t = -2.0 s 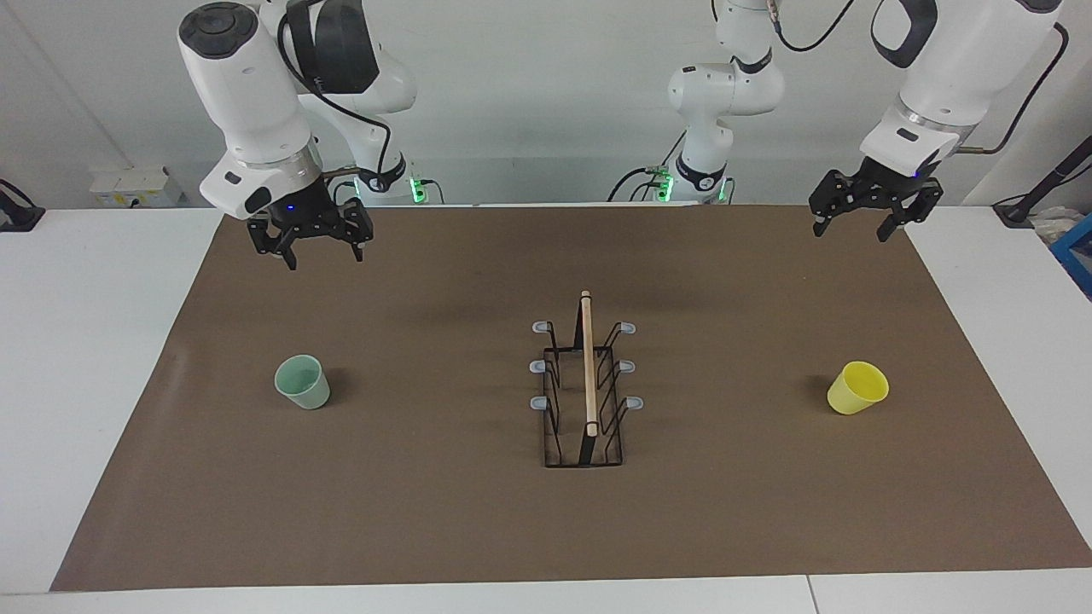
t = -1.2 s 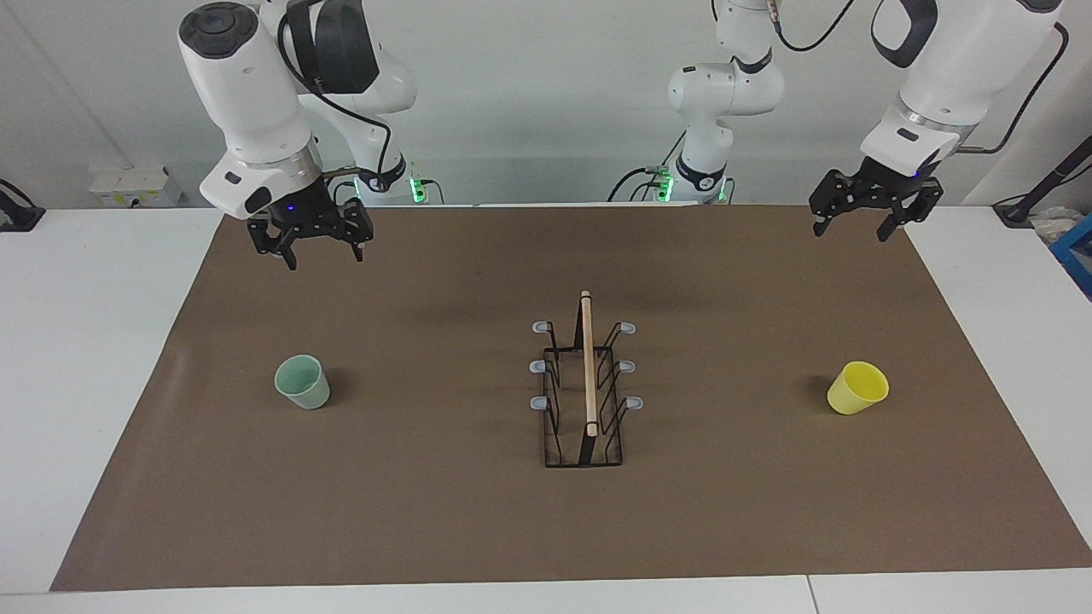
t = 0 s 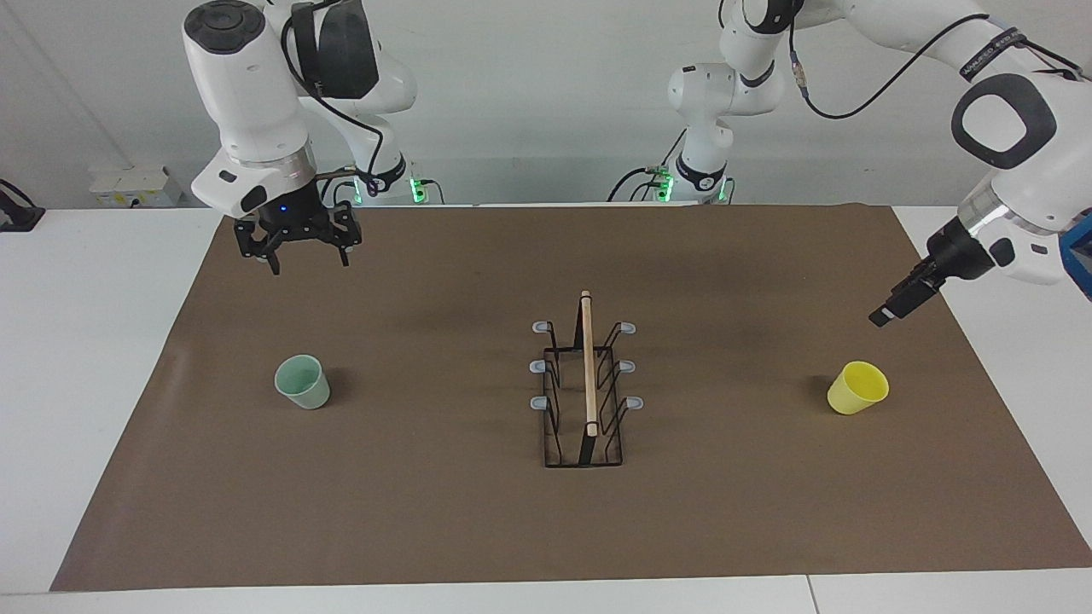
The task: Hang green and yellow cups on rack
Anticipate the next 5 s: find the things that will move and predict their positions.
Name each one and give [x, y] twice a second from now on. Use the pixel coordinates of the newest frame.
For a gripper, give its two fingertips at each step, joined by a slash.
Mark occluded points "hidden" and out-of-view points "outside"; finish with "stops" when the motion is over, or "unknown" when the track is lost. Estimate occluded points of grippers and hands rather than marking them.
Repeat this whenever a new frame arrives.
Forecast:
yellow cup: [857, 387] [857, 387] [857, 387] [857, 387] [857, 387] [857, 387] [857, 388] [858, 392] [861, 399] [872, 403] [829, 373]
robot's left gripper: [878, 319]/[898, 294] [911, 386]/[895, 341] [921, 416]/[895, 370] [899, 407]/[874, 362] [907, 408]/[876, 366] [893, 406]/[858, 368] [872, 407]/[832, 372] [867, 419]/[823, 386] [876, 429]/[844, 402] [882, 430]/[863, 402] [820, 396]/[821, 369]
robot's right gripper: [280, 270]/[343, 262] [268, 271]/[323, 247] [274, 288]/[308, 252] [306, 349]/[324, 309] [325, 379]/[334, 338] [344, 389]/[349, 348] [342, 402]/[339, 363] [326, 404]/[322, 366] [322, 402]/[316, 366] [321, 402]/[313, 367] [308, 403]/[300, 367]

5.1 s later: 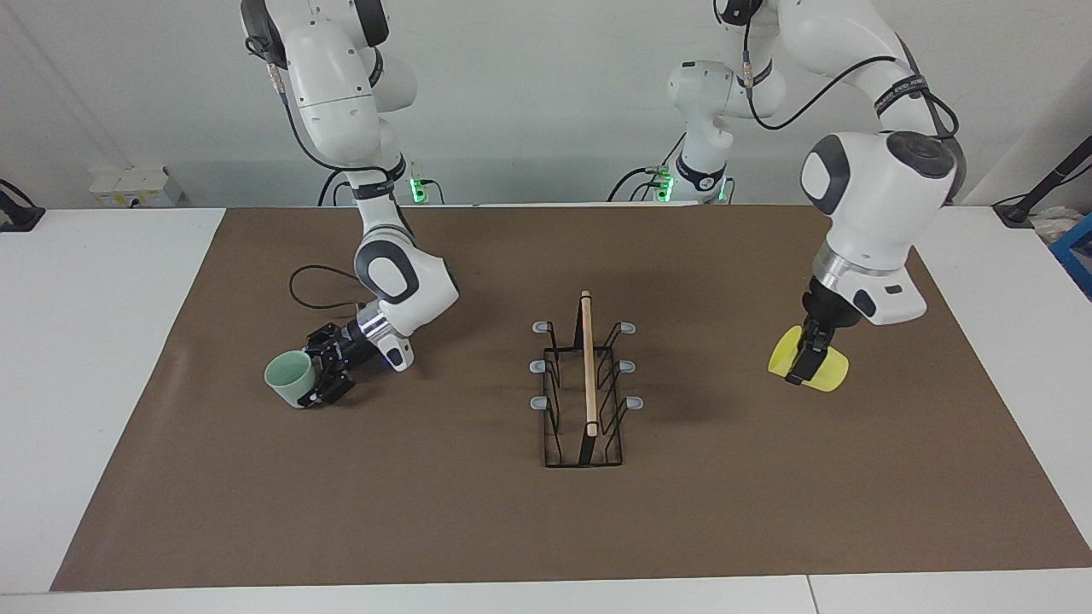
green cup: [293, 379] [289, 377] [287, 375] [295, 369] [320, 353] [354, 331] [429, 318] [473, 285] [490, 259] [478, 250] [496, 262]
yellow cup: [809, 360] [732, 345] [674, 332] [643, 315] [628, 319] [618, 338] stops
robot's left gripper: [798, 383]/[804, 356] [706, 366]/[723, 342] [635, 341]/[660, 325] [618, 329]/[644, 316] [606, 328]/[639, 313] [604, 326]/[643, 312] [647, 340]/[691, 324] [713, 328]/[764, 317] [809, 281]/[865, 284] [833, 253]/[894, 259] [818, 245]/[878, 252]
robot's right gripper: [302, 403]/[295, 368] [297, 406]/[290, 372] [293, 404]/[289, 379] [302, 396]/[305, 370] [338, 373]/[346, 348] [360, 355]/[377, 330] [425, 346]/[446, 319] [472, 310]/[491, 278] [496, 279]/[512, 245] [482, 269]/[499, 236] [497, 272]/[515, 241]

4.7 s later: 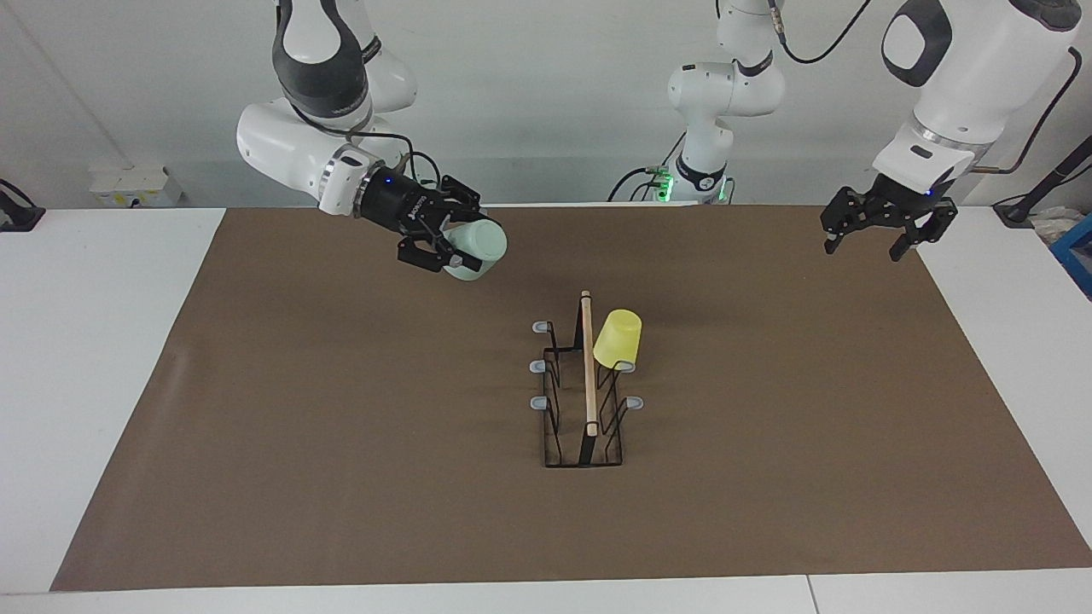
green cup: [476, 249] [506, 268] [532, 289] [539, 302] [547, 316] [549, 323] [550, 333] [549, 340] stops
robot's left gripper: [833, 249]/[893, 255] [818, 243]/[877, 250] [812, 243]/[871, 248] stops
robot's right gripper: [482, 265]/[499, 233] [511, 280]/[528, 250] [541, 300]/[558, 272] [543, 316]/[560, 289] [555, 333]/[573, 305] [555, 336]/[572, 308] [547, 340]/[567, 308] [532, 334]/[560, 295] [529, 312]/[554, 270] [491, 302]/[508, 258] [437, 287]/[446, 239]

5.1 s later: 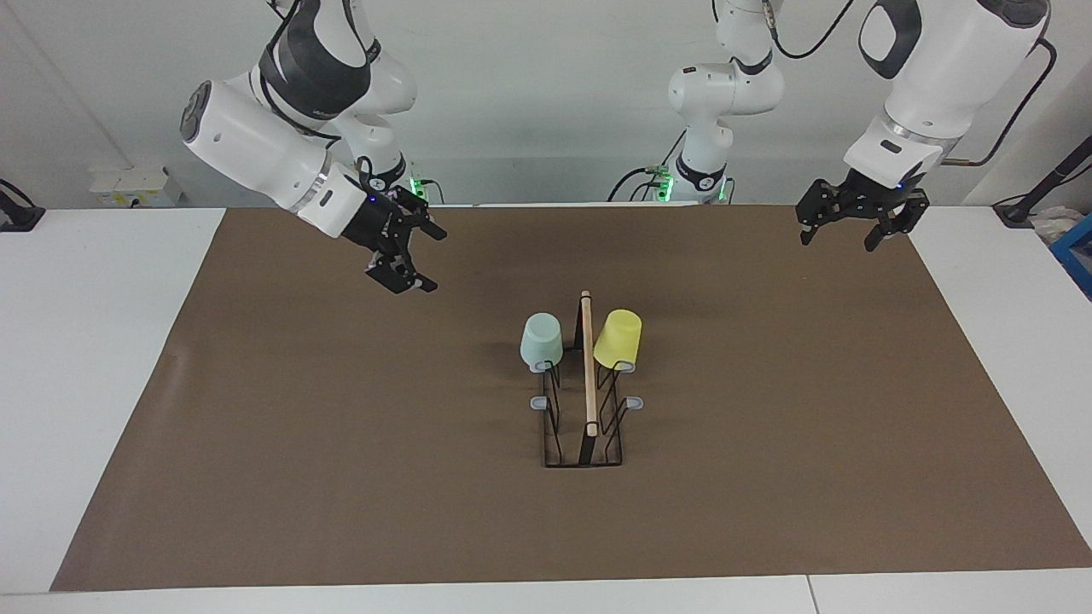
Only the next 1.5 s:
robot's right gripper: [433, 287]/[442, 240] [392, 289]/[417, 243] [361, 276]/[408, 246] [334, 276]/[386, 254]

